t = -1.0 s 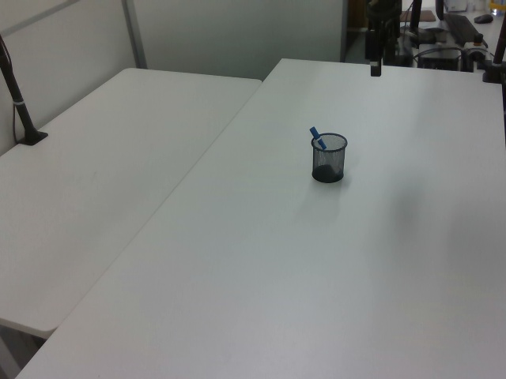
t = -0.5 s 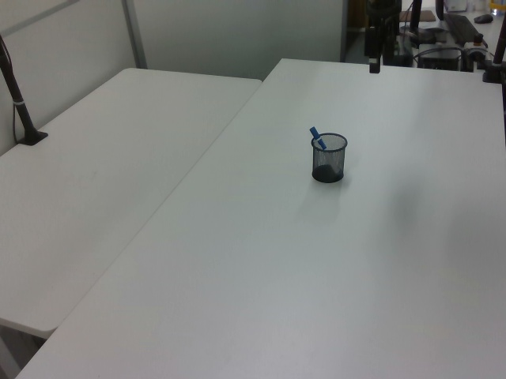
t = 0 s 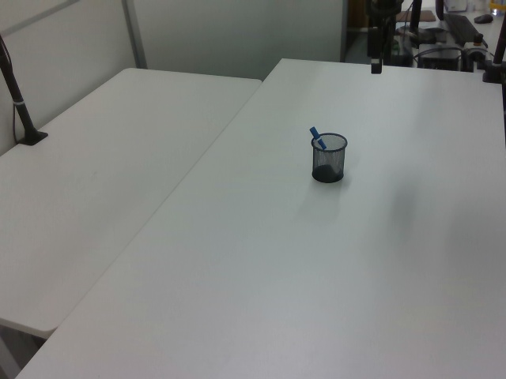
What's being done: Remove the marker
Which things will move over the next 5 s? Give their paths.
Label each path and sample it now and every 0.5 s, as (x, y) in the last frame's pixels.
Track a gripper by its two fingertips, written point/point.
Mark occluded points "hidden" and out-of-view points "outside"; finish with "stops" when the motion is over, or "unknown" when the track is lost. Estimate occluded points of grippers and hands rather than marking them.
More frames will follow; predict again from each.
blue and white marker: (325, 150) (325, 150) (325, 150) (325, 150) (325, 150) (325, 150) (323, 145) (316, 130) (319, 120) (334, 124) (351, 174)
gripper: (386, 59)/(377, 73) (385, 61)/(377, 75) (357, 76)/(349, 89) (331, 97)/(322, 109) (318, 116)/(311, 128) (313, 129)/(308, 136) (311, 130)/(309, 133) (303, 111)/(301, 114) (299, 76)/(297, 79) (313, 85)/(311, 87) (327, 152)/(326, 155)

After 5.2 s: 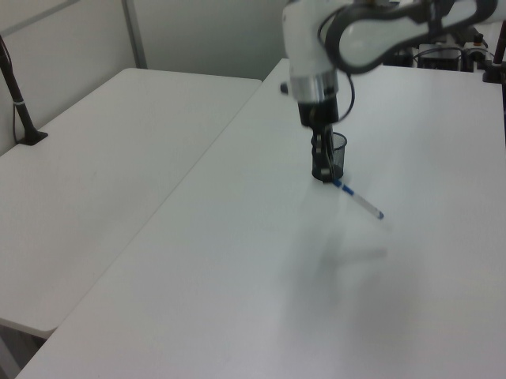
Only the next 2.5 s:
blue and white marker: (357, 198) (377, 227) (378, 234) stops
gripper: (330, 180)/(329, 183) (350, 213)/(349, 217) (345, 221)/(343, 228) (338, 208)/(331, 225) (333, 130)/(322, 148) (362, 74)/(347, 89)

